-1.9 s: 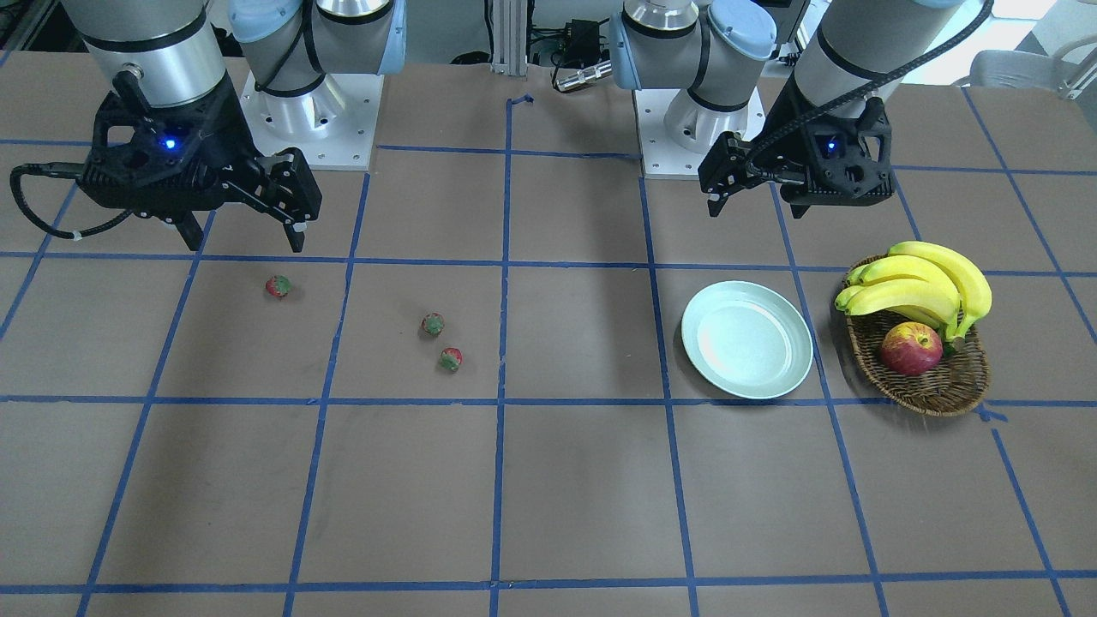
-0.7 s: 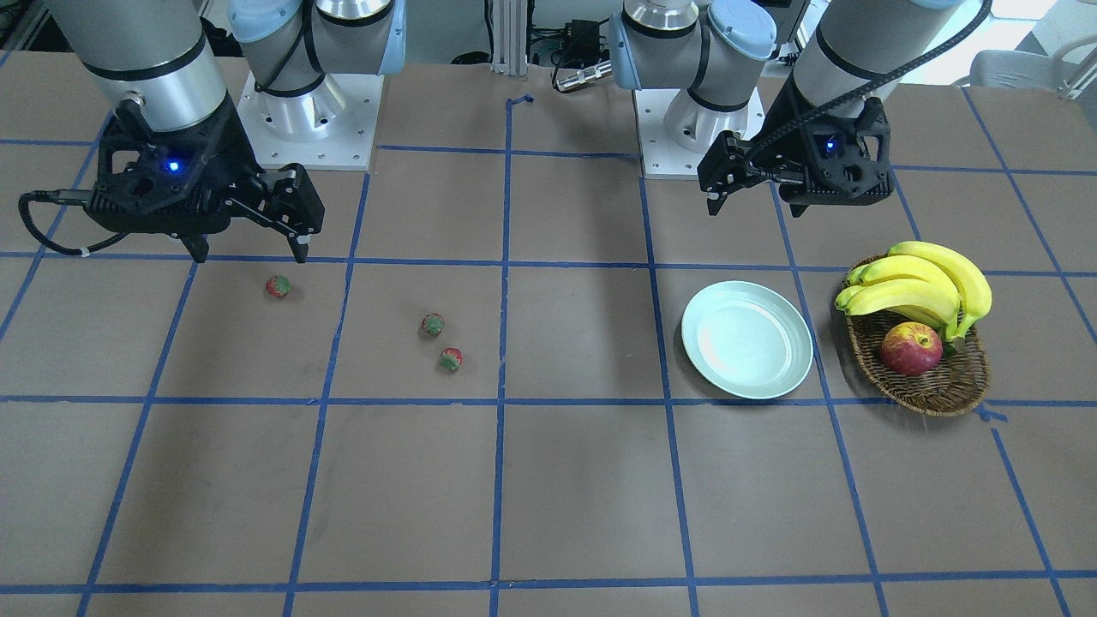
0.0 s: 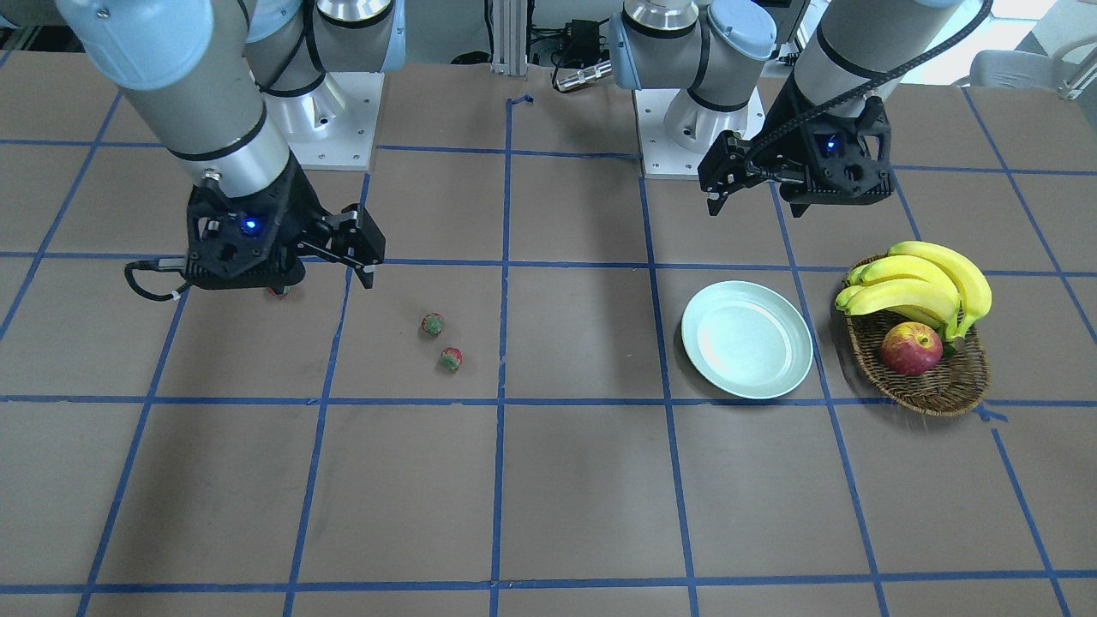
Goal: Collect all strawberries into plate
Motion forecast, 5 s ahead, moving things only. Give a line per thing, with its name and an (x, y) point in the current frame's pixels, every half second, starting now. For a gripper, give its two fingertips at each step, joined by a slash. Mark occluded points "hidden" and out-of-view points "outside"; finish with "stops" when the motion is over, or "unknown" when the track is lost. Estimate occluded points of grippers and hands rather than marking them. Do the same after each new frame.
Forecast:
small red strawberry: (451, 360) hidden hidden (451, 360) (451, 360) (451, 360) hidden hidden hidden (591, 336) (591, 336)
robot's right gripper: (366, 280)/(285, 285) (457, 353)/(386, 353) (470, 373)/(409, 368) (472, 371)/(417, 363) (474, 367)/(430, 360) (463, 360)/(441, 357) (485, 358)/(465, 354) (576, 324)/(556, 320) (595, 325)/(572, 320) (535, 315)/(478, 298) (445, 319)/(386, 305)

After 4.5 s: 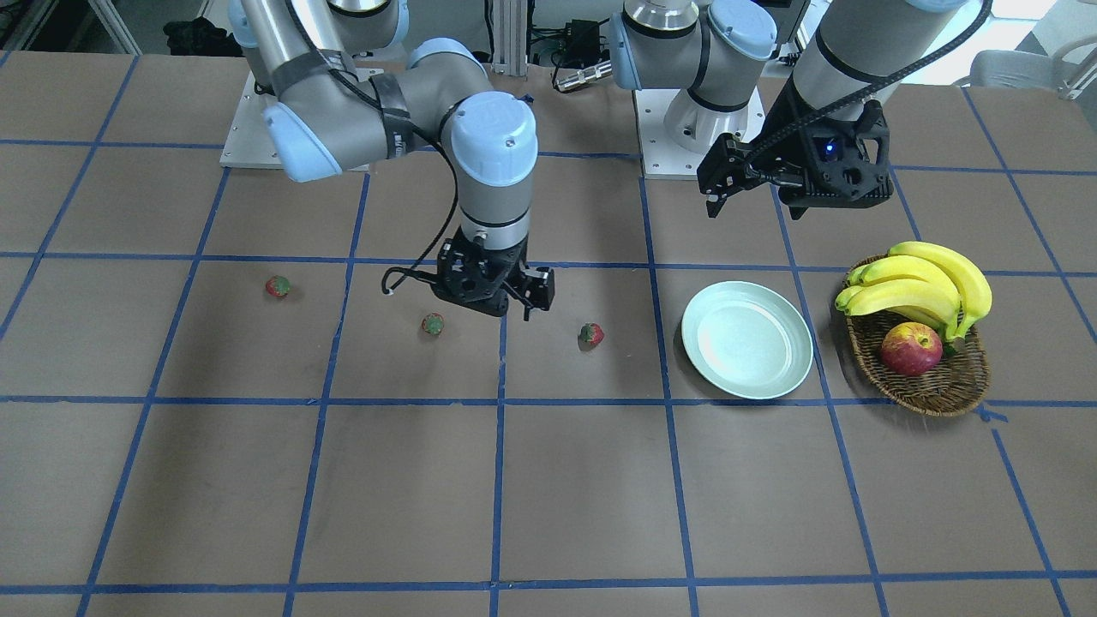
small green-topped strawberry: (432, 324) (432, 324) (432, 324) (432, 324) hidden hidden hidden hidden hidden (559, 333) (559, 333)
robot's right gripper: (524, 315)/(466, 297) (443, 319)/(385, 308) (453, 316)/(397, 318) (460, 317)/(412, 321) (449, 331)/(426, 333) (450, 337)/(429, 338) (517, 329)/(495, 327) (566, 336)/(546, 332) (575, 338)/(538, 329) (466, 332)/(406, 319) (335, 312)/(270, 308)

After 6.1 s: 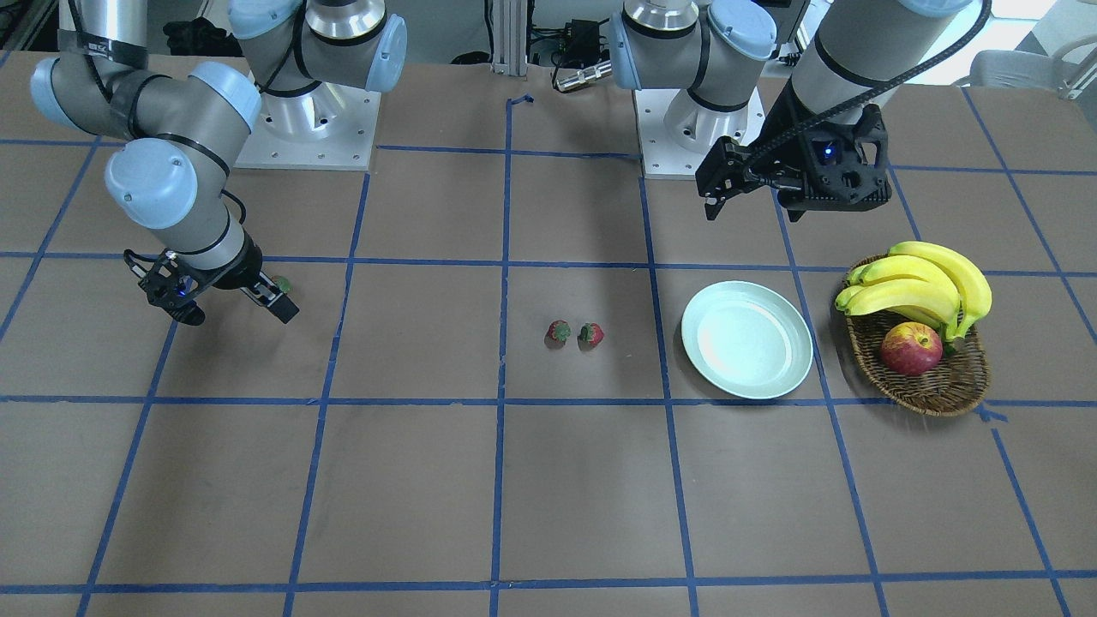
small red strawberry: (278, 286) (278, 286) (278, 286) hidden hidden hidden hidden (401, 305) (473, 318) (520, 328) (524, 333)
robot's right gripper: (288, 316)/(248, 281) (281, 318)/(261, 270) (286, 308)/(278, 257) (281, 306)/(273, 261) (286, 300)/(281, 272) (289, 298)/(285, 281) (316, 308)/(306, 293) (402, 305)/(383, 298) (495, 307)/(474, 308) (537, 325)/(518, 329) (545, 323)/(515, 329)

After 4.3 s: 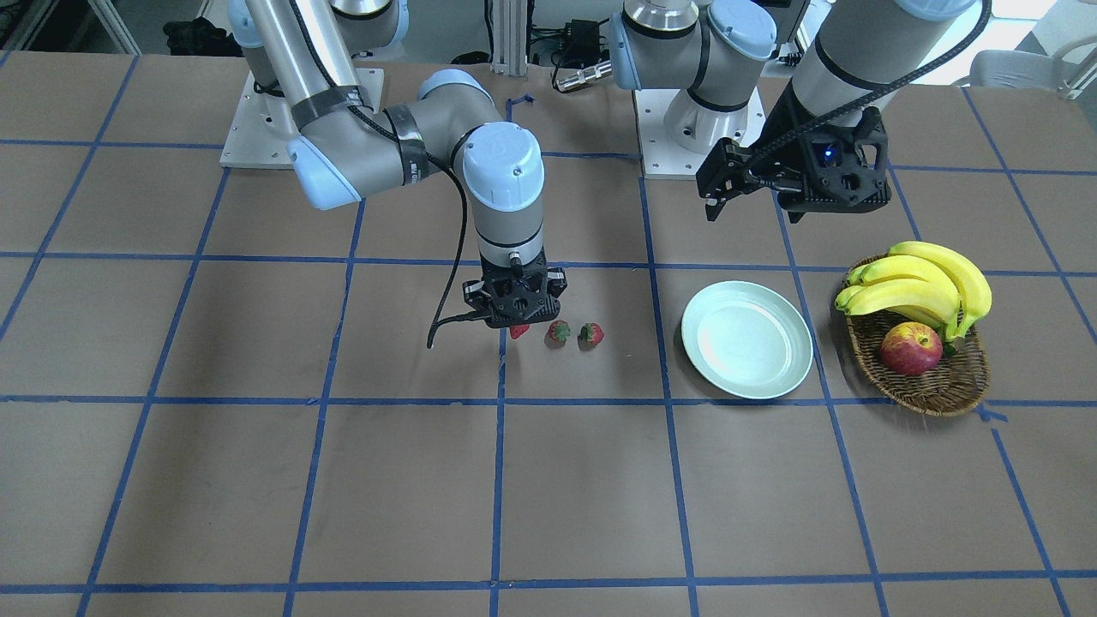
robot's left gripper: (787, 217)/(712, 216) (787, 217)/(713, 216) (788, 218)/(713, 217) (786, 220)/(712, 219) (780, 227)/(707, 229) (732, 261)/(663, 263) (685, 280)/(622, 284) (657, 294)/(600, 302) (644, 304)/(592, 318) (634, 316)/(583, 329) (622, 321)/(579, 332)
robot's right gripper: (528, 317)/(508, 320) (539, 326)/(520, 330) (555, 315)/(501, 327) (489, 298)/(423, 310) (335, 259)/(246, 275) (275, 215)/(175, 230) (260, 208)/(159, 220) (269, 220)/(171, 231) (264, 214)/(165, 224) stops

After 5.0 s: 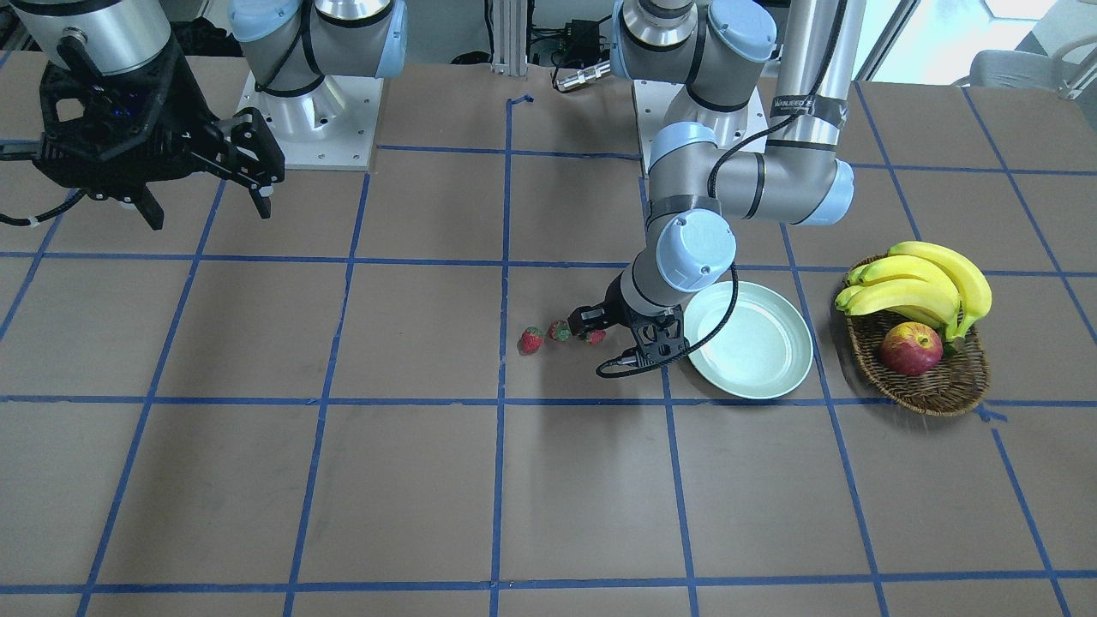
small red strawberry: (591, 336) (596, 337) (605, 338) (675, 338) (745, 339) hidden hidden hidden hidden (787, 362) (787, 362)
robot's left gripper: (624, 320)/(580, 332) (612, 323)/(574, 333) (603, 332)/(584, 336) (650, 336)/(630, 341) (750, 335)/(729, 339) (790, 327)/(769, 330) (804, 325)/(761, 332) (772, 334)/(714, 341) (692, 331)/(634, 340) (627, 327)/(573, 338) (596, 316)/(545, 327)

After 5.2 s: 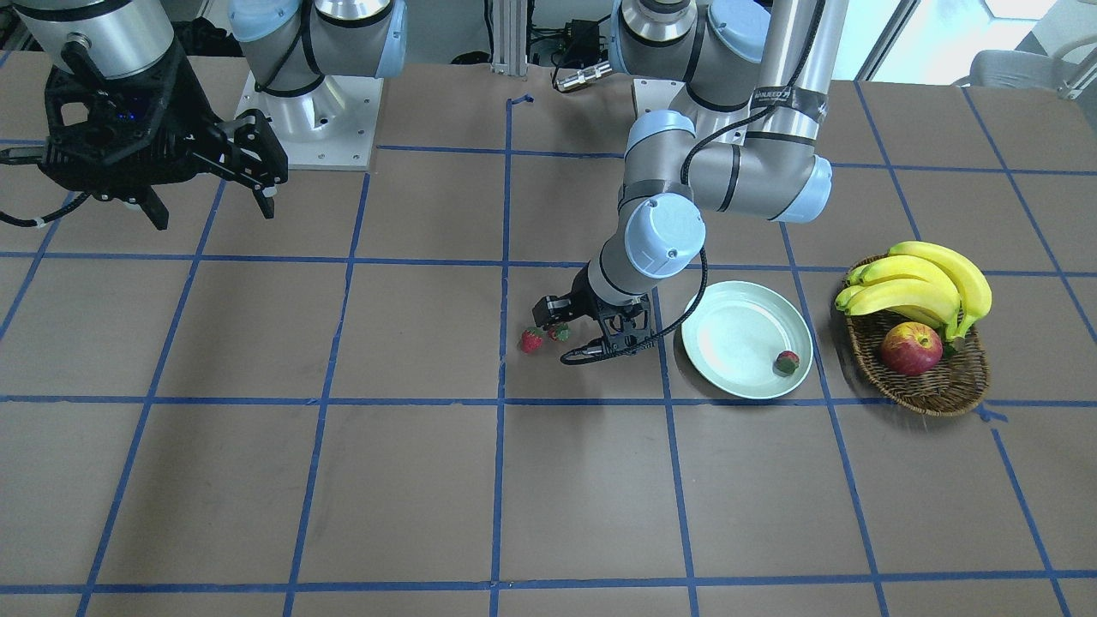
small green-topped strawberry: (559, 333) (562, 330) (580, 333) (628, 345) (689, 351) (737, 345) (761, 343) hidden hidden (754, 355) (754, 355)
robot's left gripper: (593, 314)/(543, 325) (578, 319)/(550, 325) (569, 323)/(552, 327) (594, 337)/(577, 342) (696, 341)/(678, 347) (759, 336)/(741, 339) (782, 329)/(742, 337) (756, 335)/(702, 350) (658, 344)/(601, 358) (575, 341)/(521, 347) (557, 337)/(505, 340)

